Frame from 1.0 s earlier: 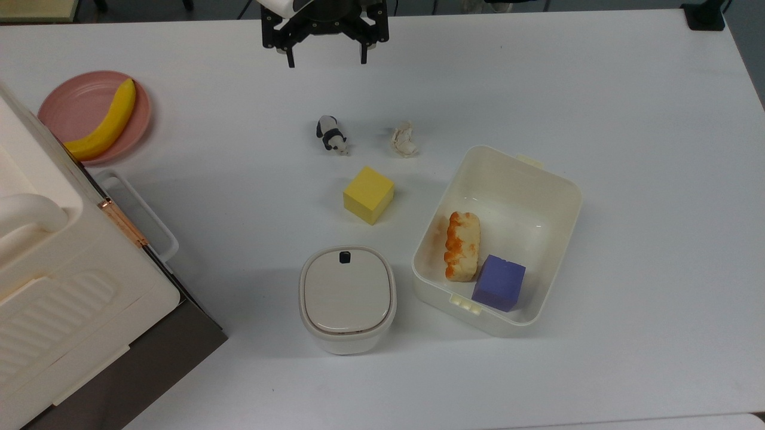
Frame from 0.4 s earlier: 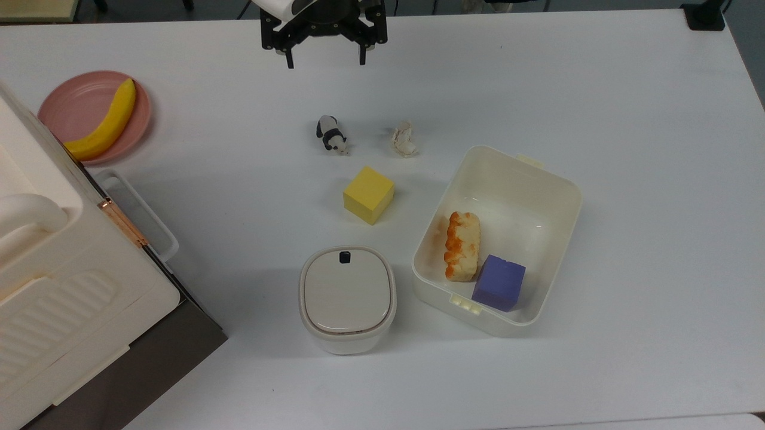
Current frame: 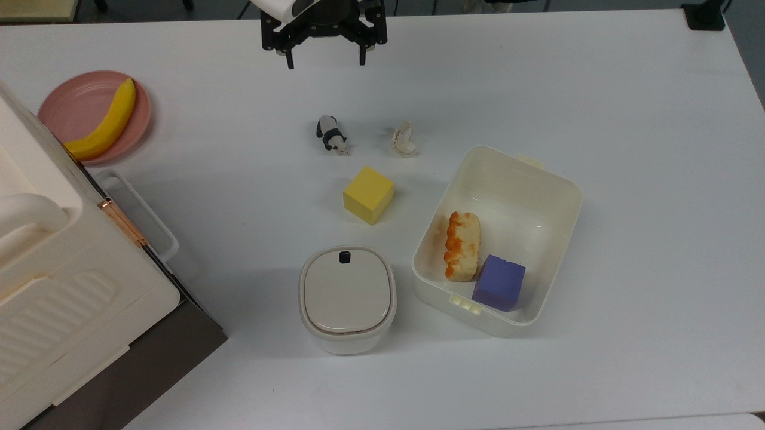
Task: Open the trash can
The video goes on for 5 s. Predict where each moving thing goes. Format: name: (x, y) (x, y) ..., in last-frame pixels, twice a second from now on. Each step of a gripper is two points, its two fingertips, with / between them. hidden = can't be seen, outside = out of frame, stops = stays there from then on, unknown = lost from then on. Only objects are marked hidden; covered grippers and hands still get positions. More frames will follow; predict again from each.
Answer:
black two-finger gripper: (290, 68)/(362, 64) (305, 70)/(374, 65) (331, 70)/(399, 62) (334, 73)/(398, 65) (343, 105)/(382, 102) (352, 184)/(365, 183) (340, 262)/(349, 263) (335, 273)/(346, 274) (319, 197)/(345, 200) (305, 109)/(362, 108) (296, 82)/(367, 80)

